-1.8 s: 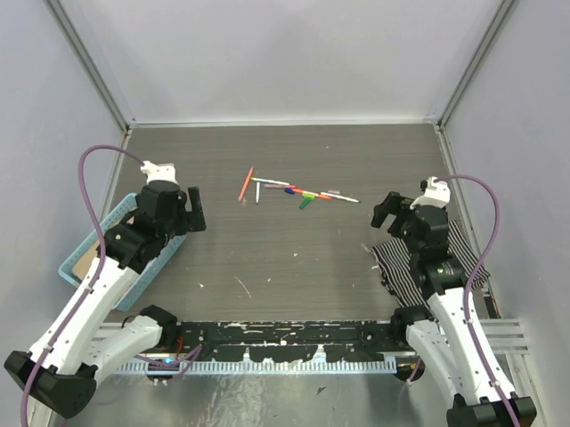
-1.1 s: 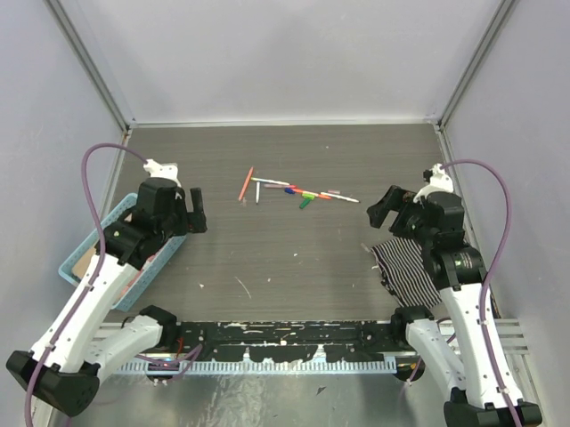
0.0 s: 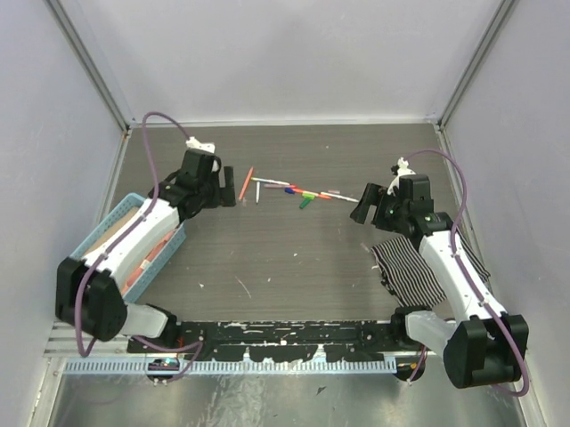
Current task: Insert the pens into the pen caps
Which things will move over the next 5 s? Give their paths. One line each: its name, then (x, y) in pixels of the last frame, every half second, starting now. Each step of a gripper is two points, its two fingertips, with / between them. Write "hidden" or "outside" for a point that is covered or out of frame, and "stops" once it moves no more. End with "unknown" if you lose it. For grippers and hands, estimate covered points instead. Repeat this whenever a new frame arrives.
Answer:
salmon orange pen: (246, 183) (246, 183) (246, 183) (246, 183) (246, 183) (245, 183) (240, 184) (240, 178) (256, 186) (268, 198) (267, 198)
robot's left gripper: (202, 199)/(232, 197) (230, 175)/(254, 179) (236, 180)/(250, 183) (238, 185)/(249, 187) (238, 185)/(248, 187) (240, 185)/(246, 187) (241, 185)/(242, 186) (236, 179)/(237, 179) (258, 192)/(259, 192) (268, 205)/(269, 205) (266, 203)/(267, 203)
robot's right gripper: (353, 215)/(379, 222) (348, 212)/(372, 218) (346, 213)/(370, 220) (346, 214)/(370, 221) (346, 216)/(369, 223) (346, 216)/(369, 223) (346, 218)/(370, 225) (358, 204)/(384, 213) (353, 201)/(378, 205) (347, 195)/(371, 193) (337, 188)/(360, 181)

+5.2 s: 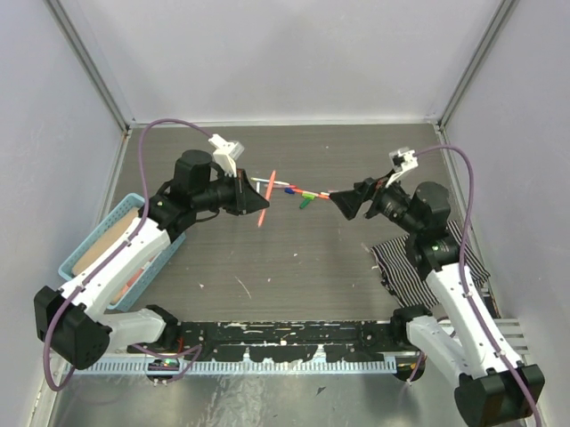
salmon orange pen: (267, 198) (266, 191) (266, 191) (266, 190) (267, 189) (268, 189) (268, 189) (269, 186) (268, 185) (258, 189) (242, 198)
robot's left gripper: (266, 203)/(267, 203) (265, 197)/(267, 197) (266, 195)/(267, 195) (266, 195)/(267, 195) (267, 195)/(268, 195) (267, 195)/(268, 195) (268, 195)/(269, 195) (269, 194)/(270, 194) (268, 192)/(269, 193) (263, 188)/(264, 189) (242, 199)/(244, 199)
robot's right gripper: (330, 194)/(353, 185) (284, 238)/(305, 208) (269, 235)/(291, 205) (260, 226)/(283, 197) (256, 220)/(280, 191) (257, 216)/(283, 189) (257, 213)/(282, 184) (259, 211)/(281, 181) (255, 229)/(270, 196) (268, 234)/(290, 204) (299, 230)/(330, 222)

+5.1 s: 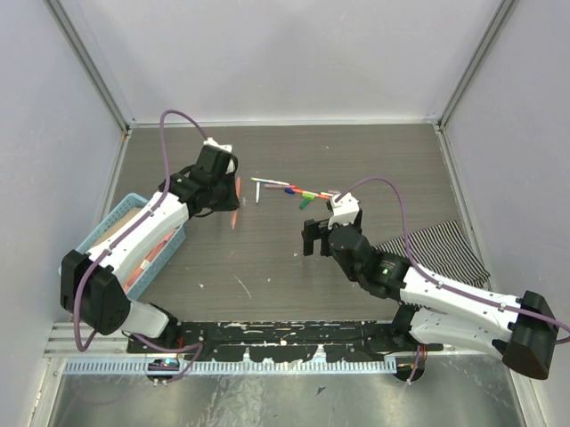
salmon orange pen: (236, 203) (233, 229) (232, 245) stops
robot's left gripper: (235, 205)/(236, 205) (228, 236)/(230, 236) (231, 250)/(233, 250) (228, 250)/(236, 249) (224, 230)/(235, 229) (225, 201)/(239, 203) (240, 188)/(255, 191) (254, 193)/(267, 194) (251, 195)/(263, 196) (250, 183)/(261, 184) (257, 167)/(268, 173)
robot's right gripper: (304, 231)/(336, 224) (305, 231)/(337, 224) (303, 234)/(334, 226) (300, 237)/(331, 228) (302, 236)/(333, 227) (317, 219)/(346, 216) (341, 225)/(365, 235) (349, 225)/(375, 233) (349, 227)/(375, 234) (349, 227)/(376, 234) (345, 220)/(372, 226)

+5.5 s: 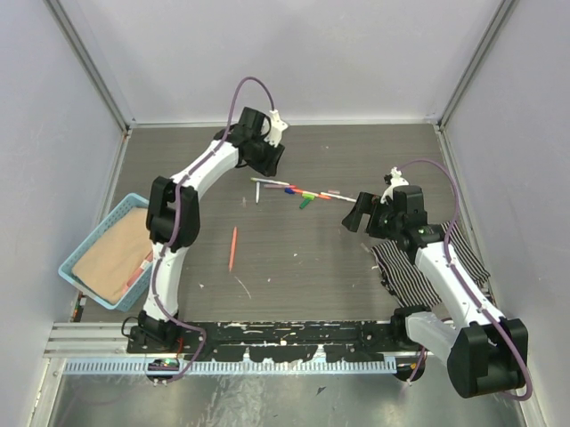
white pen with yellow-green end: (271, 181) (271, 181) (271, 181) (269, 186) (267, 191) (267, 195) stops
short white pen: (257, 192) (257, 192) (257, 192) (256, 197) (254, 201) (250, 203) (246, 204) stops
pink pen: (280, 186) (280, 186) (280, 186) (278, 191) (277, 196) (278, 198) (278, 200) stops
blue pen cap: (289, 190) (289, 190) (289, 190) (288, 196) (287, 200) stops
translucent pen cap: (244, 202) (244, 202) (244, 202) (244, 202) (243, 202) (238, 204) (234, 205) stops
robot's left gripper: (265, 167)/(274, 173) (270, 167)/(279, 173) (269, 170)/(278, 175) (270, 175)/(279, 181) (269, 184)/(277, 189) (265, 186)/(274, 192) (261, 183)/(269, 190) (258, 187)/(266, 195) (261, 191)/(269, 198) (261, 194)/(268, 201) (262, 197)/(266, 202)

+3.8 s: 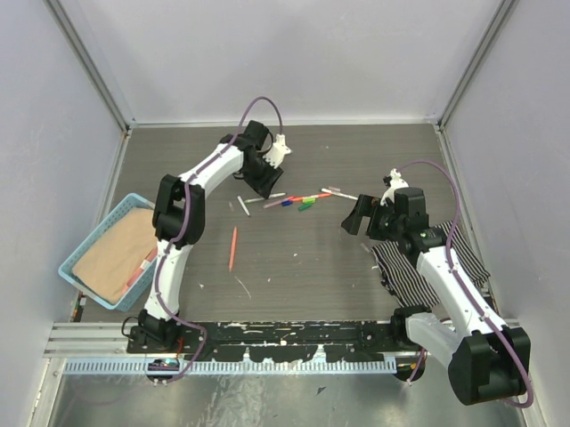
white pen with yellow-green end: (265, 197) (265, 198) (265, 198) (266, 198) (268, 193) (278, 197) (300, 218) (308, 224) stops
robot's left gripper: (260, 189)/(267, 197) (261, 192)/(268, 199) (261, 197)/(267, 202) (261, 198)/(263, 200) (263, 193)/(264, 194) (269, 189)/(270, 190) (296, 213)/(298, 214) (307, 227)/(308, 228) (308, 228)/(309, 229) (306, 230)/(311, 233) (304, 232)/(312, 237)
robot's right gripper: (343, 224)/(370, 228) (342, 225)/(368, 229) (340, 226)/(367, 230) (340, 226)/(366, 230) (340, 226)/(366, 230) (345, 216)/(372, 222) (339, 204)/(359, 216) (322, 207)/(336, 217) (311, 213)/(320, 220) (312, 215)/(314, 217) (310, 215)/(312, 216)

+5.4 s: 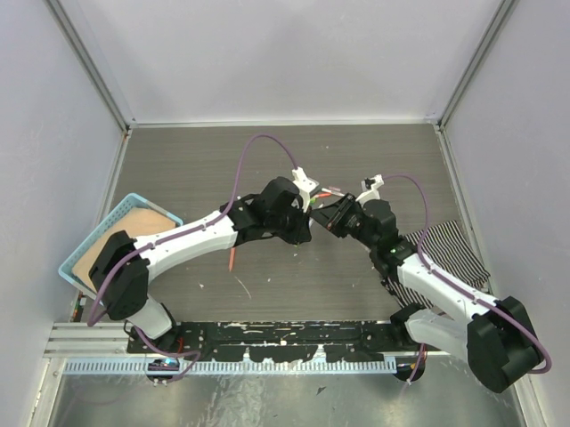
white pen with yellow-green end: (308, 227) (302, 222) (281, 208) (248, 206) (215, 196) (210, 204) stops
robot's left gripper: (307, 236)/(309, 237) (301, 233)/(303, 234) (281, 221)/(283, 222) (250, 217)/(252, 217) (215, 209)/(217, 209) (205, 216)/(208, 216) stops
robot's right gripper: (310, 212)/(312, 214) (317, 205)/(326, 210) (320, 214)/(339, 216) (312, 210)/(334, 209) (301, 204)/(323, 202) (299, 201)/(320, 198) (301, 202)/(319, 199) (301, 203)/(319, 201) (302, 202)/(316, 200) (302, 196)/(315, 194) (302, 211)/(315, 208)

